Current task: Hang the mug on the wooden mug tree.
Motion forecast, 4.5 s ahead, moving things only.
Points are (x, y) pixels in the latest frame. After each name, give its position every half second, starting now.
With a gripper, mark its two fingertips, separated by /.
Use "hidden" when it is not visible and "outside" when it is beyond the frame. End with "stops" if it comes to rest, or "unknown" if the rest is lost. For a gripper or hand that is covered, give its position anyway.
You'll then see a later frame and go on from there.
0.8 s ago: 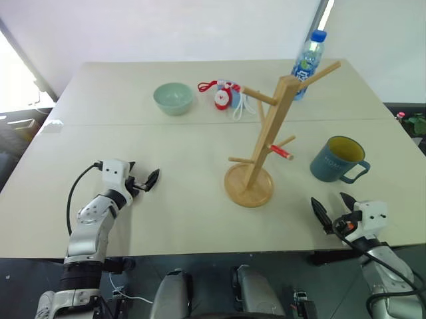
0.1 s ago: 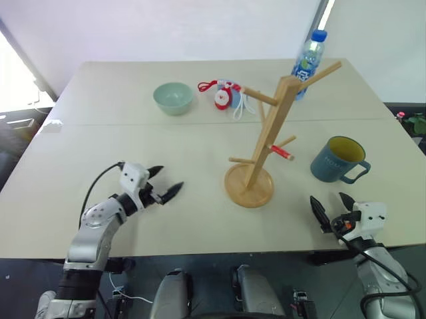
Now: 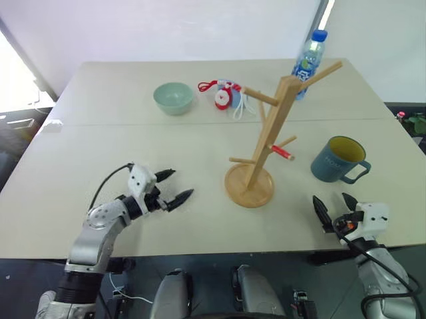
teal mug with yellow interior: (339, 159) (339, 159) (339, 159) (340, 164) (321, 179) (290, 188) (272, 184) (264, 177) (263, 174) (264, 173)
left gripper: (176, 170)/(194, 189) (197, 180)/(211, 206) (219, 190)/(229, 224) (219, 188)/(230, 221) (214, 186)/(226, 219) (207, 176)/(218, 207) (207, 160)/(216, 193) (211, 148)/(218, 185) (199, 143)/(212, 172) (174, 142)/(193, 158)
right gripper: (313, 195)/(342, 193) (332, 185)/(364, 186) (350, 175)/(385, 180) (353, 175)/(372, 176) (339, 177)/(344, 172) (306, 168)/(309, 161) (286, 158)/(289, 150) (276, 153)/(281, 142) (290, 153)/(303, 138) (313, 164)/(333, 152)

